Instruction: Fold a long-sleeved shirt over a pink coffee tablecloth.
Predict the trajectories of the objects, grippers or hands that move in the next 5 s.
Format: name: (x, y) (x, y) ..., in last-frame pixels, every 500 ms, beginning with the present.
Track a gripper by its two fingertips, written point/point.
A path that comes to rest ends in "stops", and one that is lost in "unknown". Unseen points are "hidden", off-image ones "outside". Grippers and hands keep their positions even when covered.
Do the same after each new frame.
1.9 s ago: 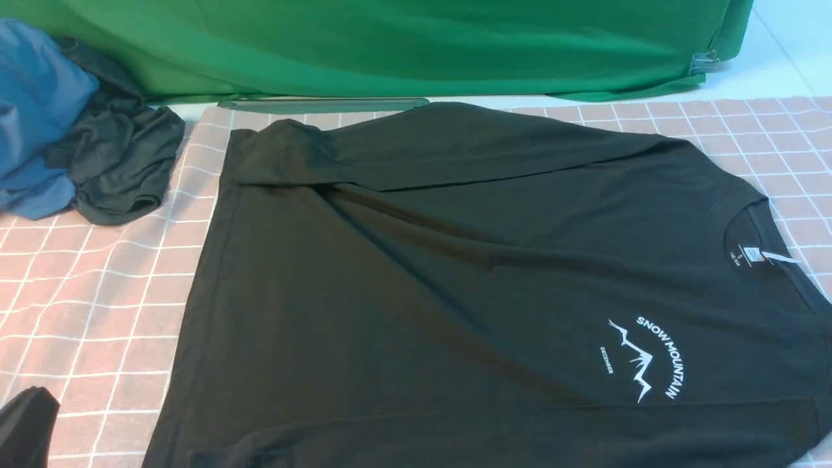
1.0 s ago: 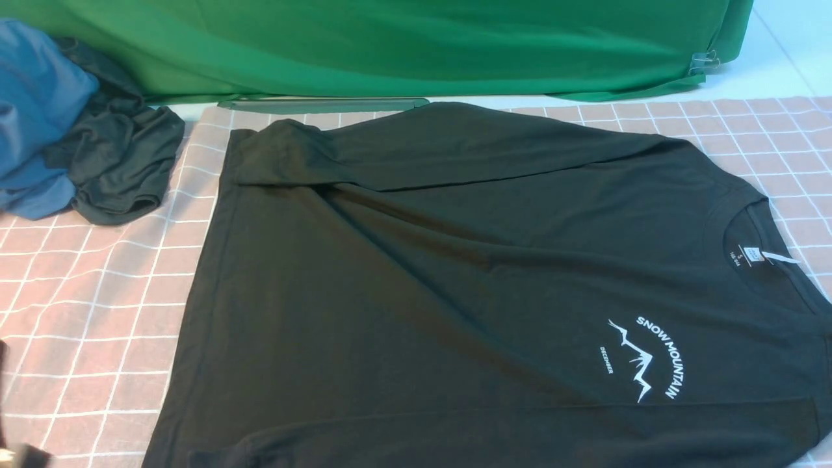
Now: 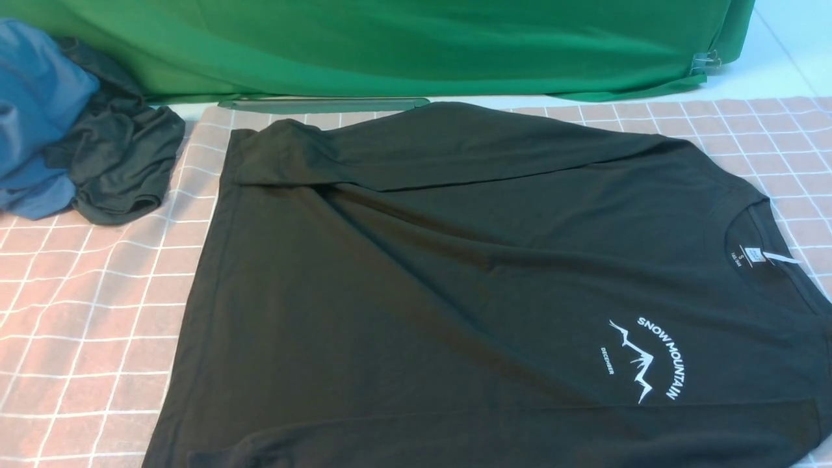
robot's left gripper: outside (150, 426)/(151, 425) (189, 442)/(191, 441) (174, 450)/(221, 447) (212, 461)/(223, 461) (219, 396)/(223, 396) (237, 234)/(241, 234) (259, 184)/(262, 184) (252, 163)/(269, 166) (214, 129)/(229, 124) (225, 176)/(258, 167)
robot's right gripper: outside outside (769, 298)/(773, 297) (766, 306)/(770, 305) (766, 304)/(770, 303) (766, 305)/(770, 303) (767, 286)/(773, 285) (768, 280)/(775, 278) stops

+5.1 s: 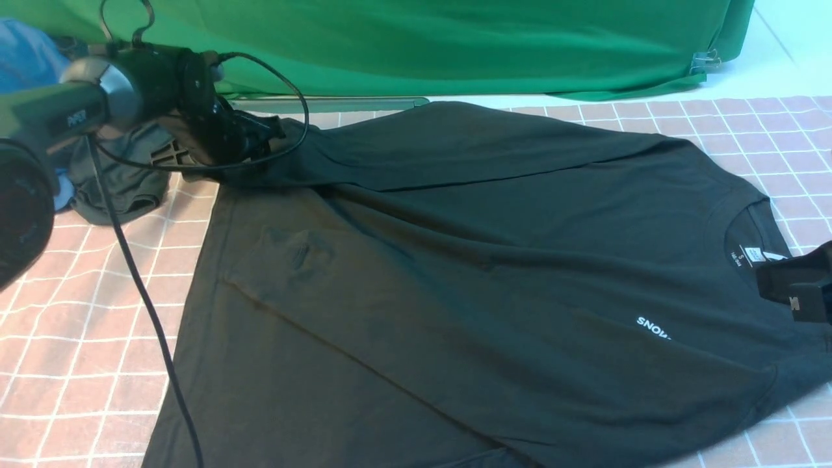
robot's left gripper: (224, 172)/(261, 162) (252, 171)/(256, 171) (222, 148)/(226, 148) (213, 156)/(251, 151) (223, 182)/(259, 177) (228, 158)/(231, 158) (229, 141)/(232, 140) (225, 236)/(229, 235) (213, 326)/(217, 325) (209, 329)/(231, 322) outside/(183, 460)
robot's right gripper: (767, 280)/(776, 277) (766, 278)/(777, 275) (766, 278)/(778, 275) (763, 293)/(776, 289) (762, 293)/(777, 289) (762, 293)/(777, 289) (770, 280)/(785, 276) (786, 258)/(802, 253) stops

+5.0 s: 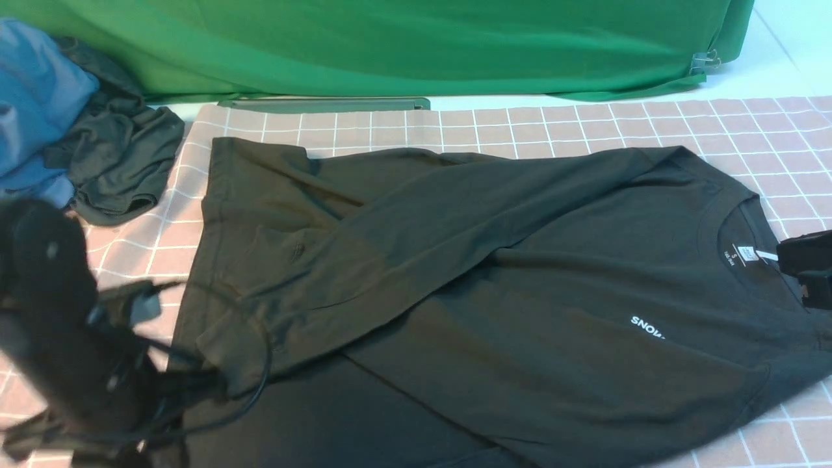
dark long-sleeved shirt: (464, 308) (464, 308) (464, 308) (456, 315) (453, 317) (456, 317) (460, 316) (459, 287) (462, 248) (460, 241) (460, 239)
robot's left gripper: outside/(183, 460) outside outside outside outside outside outside (93, 360)/(97, 359) (138, 153)/(142, 152) (187, 145)/(189, 144) (189, 134)/(192, 133)
robot's right gripper: (787, 255)/(803, 250) (787, 255)/(803, 250) (786, 287)/(803, 284) (804, 406)/(824, 405) (706, 401)/(769, 410) (746, 427)/(753, 427) (797, 424)/(805, 423) (795, 344)/(803, 343) (739, 202)/(746, 201) (664, 166)/(680, 165) (595, 175)/(637, 174)

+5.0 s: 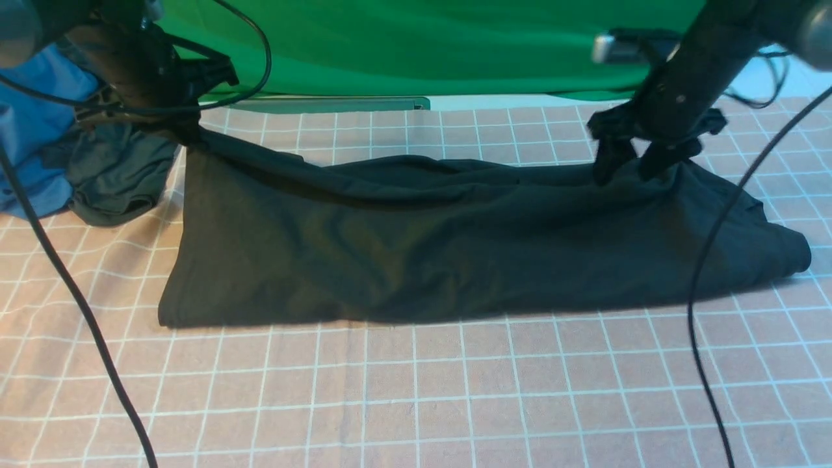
dark long-sleeved shirt: (460, 239) (460, 239) (460, 238) (460, 238) (460, 238) (455, 228) (449, 219) (449, 221) (449, 213) (449, 203) (454, 211)
robot's left gripper: (189, 134)/(192, 133) (189, 137)/(192, 136) (185, 129)/(188, 128) (184, 130)/(187, 129) (184, 129)/(187, 129) (178, 122)/(181, 121) (171, 112)/(173, 111) (169, 115)/(172, 114) (169, 115)/(172, 114) (161, 105)/(164, 104) (164, 101)/(177, 97)
robot's right gripper: (595, 175)/(637, 174) (598, 205)/(619, 199) (601, 141)/(604, 140) (536, 201)/(560, 181) (547, 200)/(549, 198) (548, 142)/(550, 140) (545, 159)/(548, 157) (541, 173)/(564, 156) (564, 181)/(568, 178) (569, 114)/(573, 111) (555, 132)/(574, 119)

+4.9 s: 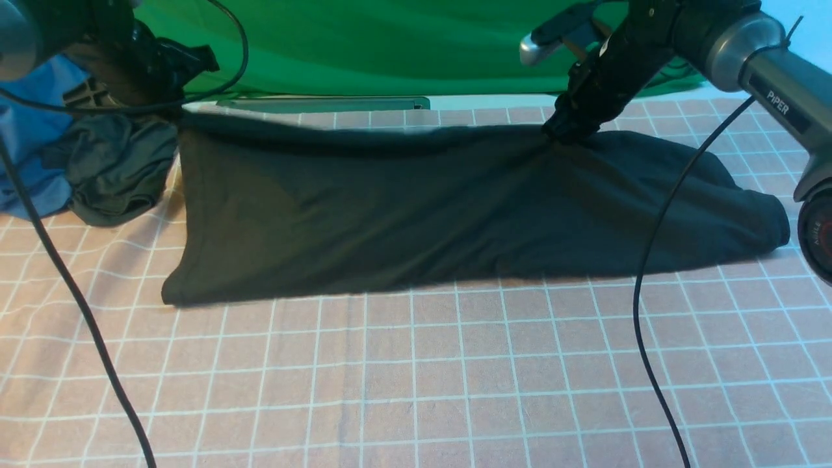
dark long-sleeved shirt: (451, 209) (468, 216) (468, 216) (468, 216) (468, 216) (468, 216) (469, 216) (468, 216) (486, 255) (480, 307) (477, 319)
robot's left gripper: (169, 110)/(175, 108) (170, 116)/(182, 113) (213, 260)/(214, 260) (199, 293)/(200, 293) (155, 287)/(193, 279) (171, 298)/(211, 288) (169, 263)/(174, 262) (166, 260)/(171, 258) (140, 286)/(145, 285) (131, 370)/(140, 367) (132, 273)/(166, 264)
robot's right gripper: (557, 134)/(568, 126) (652, 68)/(661, 64) (751, 161)/(768, 160) (745, 203)/(786, 201) (736, 202)/(777, 202) (725, 200)/(764, 200) (772, 203)/(825, 203) (746, 242)/(766, 242) outside outside outside

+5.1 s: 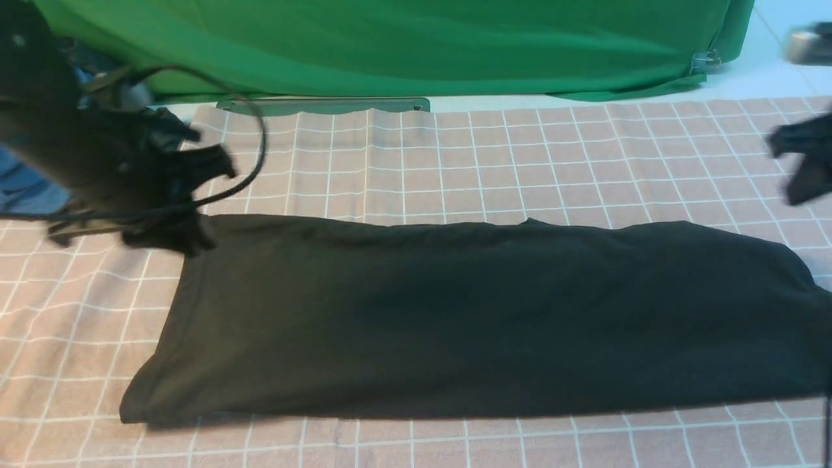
dark long-sleeved shirt: (477, 320) (477, 320) (477, 320) (477, 320) (477, 320) (477, 320) (477, 320) (477, 320) (485, 308) (478, 304) (447, 312)
robot's left gripper: (191, 245)/(204, 240) (252, 251)/(253, 251) (201, 234)/(202, 234) (285, 256)/(286, 256) (260, 230)/(261, 230) (168, 314)/(170, 313) (148, 388)/(149, 387) (148, 386)/(150, 385) (148, 386)/(150, 386) (143, 363)/(145, 362) (130, 335)/(131, 334)
robot's right gripper: (786, 196)/(789, 196) (658, 243)/(661, 242) (665, 202)/(670, 202) (492, 241)/(496, 240) (535, 222)/(539, 220) outside (785, 323)/outside (801, 336)/(807, 336) outside (546, 124)/(552, 124) (334, 227)/(342, 225)

